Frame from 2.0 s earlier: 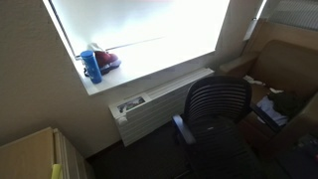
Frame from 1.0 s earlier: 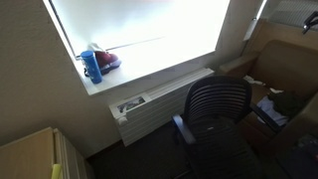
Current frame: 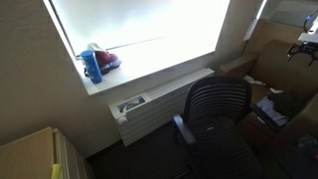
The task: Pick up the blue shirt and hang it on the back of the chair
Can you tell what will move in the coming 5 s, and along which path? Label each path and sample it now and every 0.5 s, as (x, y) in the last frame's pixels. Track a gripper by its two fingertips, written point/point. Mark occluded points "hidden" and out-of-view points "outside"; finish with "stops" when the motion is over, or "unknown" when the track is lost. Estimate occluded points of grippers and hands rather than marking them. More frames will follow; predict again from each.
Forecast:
gripper: (307, 65)/(289, 61) (290, 83)/(275, 78) (289, 84)/(274, 79) (289, 94)/(278, 88) (290, 100)/(279, 95) (290, 107)/(280, 102) (287, 116)/(279, 111) (280, 111)/(277, 104) (277, 111)/(272, 104) (275, 110)/(269, 103) (277, 114)/(272, 108)

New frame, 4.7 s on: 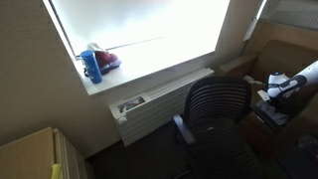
blue shirt: (272, 111) (272, 111) (272, 112) (268, 99) (263, 86) (259, 73) (255, 51) (255, 56) (260, 63) (246, 58) (230, 54)
dark green garment: (287, 103) (287, 103) (287, 103) (282, 101) (278, 100) (273, 98) stops
gripper: (277, 112)/(271, 105) (276, 114)/(272, 109) (275, 112)/(274, 111) (271, 103)/(271, 103) (272, 74)/(271, 74) (273, 50)/(273, 50) (273, 23)/(273, 22) (271, 25)/(271, 25) (283, 28)/(283, 27) (260, 24)/(260, 23) (248, 10)/(248, 9)

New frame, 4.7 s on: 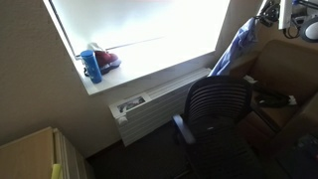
blue shirt: (233, 54) (228, 54) (223, 54) (218, 56) (221, 75) (224, 92) (222, 95) (217, 94) stops
gripper: (253, 18)/(253, 18) (245, 8)/(245, 8) (243, 14)/(243, 13) (239, 12)/(239, 11) (240, 43)/(240, 42) (240, 85)/(240, 85) (228, 108)/(228, 108) (228, 108)/(223, 103) (237, 100)/(227, 89) (246, 73)/(241, 59) (251, 54)/(250, 38)

